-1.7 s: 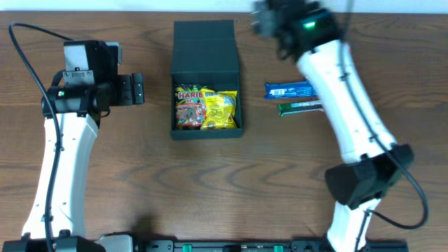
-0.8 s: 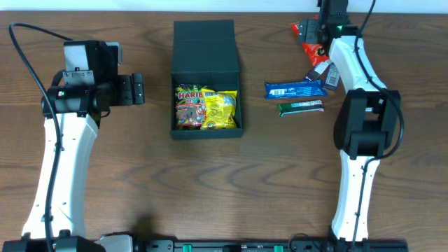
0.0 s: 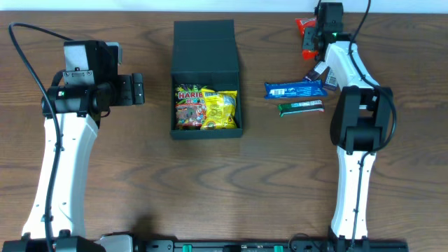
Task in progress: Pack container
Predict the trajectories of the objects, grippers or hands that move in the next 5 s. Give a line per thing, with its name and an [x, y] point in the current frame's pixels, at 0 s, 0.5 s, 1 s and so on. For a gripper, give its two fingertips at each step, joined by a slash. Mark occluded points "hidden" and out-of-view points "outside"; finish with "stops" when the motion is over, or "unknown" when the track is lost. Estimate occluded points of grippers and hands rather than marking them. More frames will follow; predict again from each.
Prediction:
red snack bag: [314, 38] [302, 19] [276, 22] [213, 73] [191, 99] [190, 105] stops
robot's right gripper: [310, 36]/[321, 37] [316, 19]/[319, 19] [302, 24]/[305, 25] [207, 83]/[210, 82] [193, 102]/[197, 103] [181, 94]/[203, 95] [189, 99]/[189, 99] [184, 107]/[184, 107] [200, 87]/[200, 87] [193, 100]/[193, 100] [193, 93]/[193, 93]

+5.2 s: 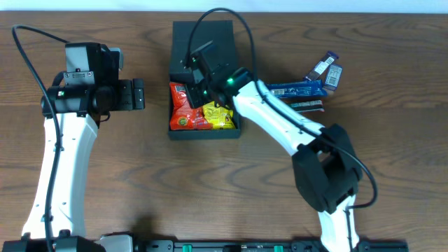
robot's right gripper: [189, 95]/[189, 95] [180, 113]/[180, 113] [187, 94]/[187, 94] [192, 96]/[192, 96] [189, 96]/[189, 96] [223, 47]/[223, 47] [283, 43]/[312, 60] [287, 67]/[306, 89] [282, 75]/[296, 96] [281, 75]/[293, 95] [283, 78]/[292, 93]

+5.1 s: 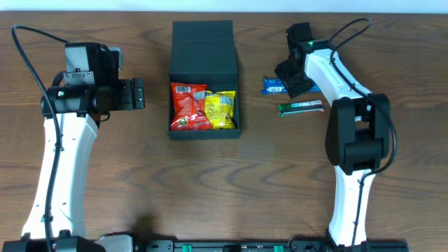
blue cookie pack: [293, 85] [287, 86] [284, 72] [235, 78] [223, 99] [225, 102] stops
robot's right gripper: [283, 79]/[291, 93] [277, 85]/[285, 94] [273, 66]/[283, 74] [227, 84]/[241, 84] [216, 106]/[228, 102] [214, 107]/[237, 105] [217, 95]/[229, 93] [234, 112]/[234, 112] [230, 117]/[230, 117] [224, 118]/[224, 118] [224, 122]/[224, 122]

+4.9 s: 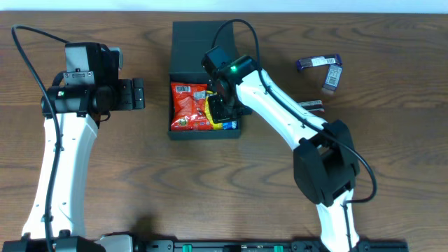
green candy bar: [301, 108] [301, 108] [301, 108] [301, 108] [301, 108] [301, 108] [301, 108] [301, 108] [300, 106] [293, 102] [259, 56]
robot's right gripper: [224, 121]/[224, 121] [224, 120]/[224, 120] [231, 122]/[231, 122] [232, 116]/[232, 116] [307, 79]/[309, 80] [296, 103]/[307, 120] [294, 96]/[301, 114] [294, 99]/[300, 114] [294, 101]/[299, 112] [286, 101]/[289, 107] [247, 58]/[253, 62]

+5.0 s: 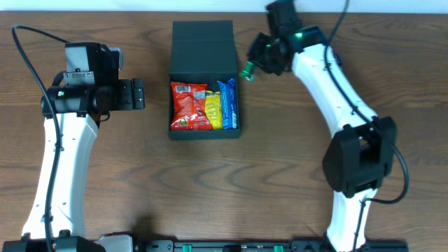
green candy bar: [259, 56] [216, 87] [215, 94] [214, 102] stops
robot's right gripper: [247, 58]/[253, 62] [214, 92]/[222, 92] [211, 103]/[219, 102] [205, 109]/[223, 109] [222, 73]/[247, 77] [298, 27]/[308, 52] [310, 39]/[315, 65] [307, 49]/[311, 72] [316, 56]/[317, 68] [316, 60]/[318, 68] [307, 58]/[311, 65]

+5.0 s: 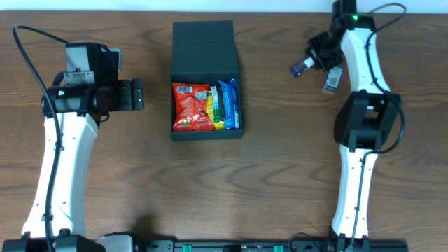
purple chocolate bar: [311, 61] [284, 63] [271, 64] [271, 64] [271, 64] [271, 64] [272, 63] [279, 57] [285, 50] [220, 80] [205, 100]
robot's right gripper: [307, 58]/[311, 65] [267, 46]/[275, 49] [273, 47]/[290, 52] [264, 55]/[282, 61] [261, 67]/[279, 72] [264, 68]/[275, 72] [266, 69]/[273, 71] [268, 53]/[276, 55] [291, 57]/[300, 59] [204, 93]/[213, 92] [200, 114]/[208, 114]

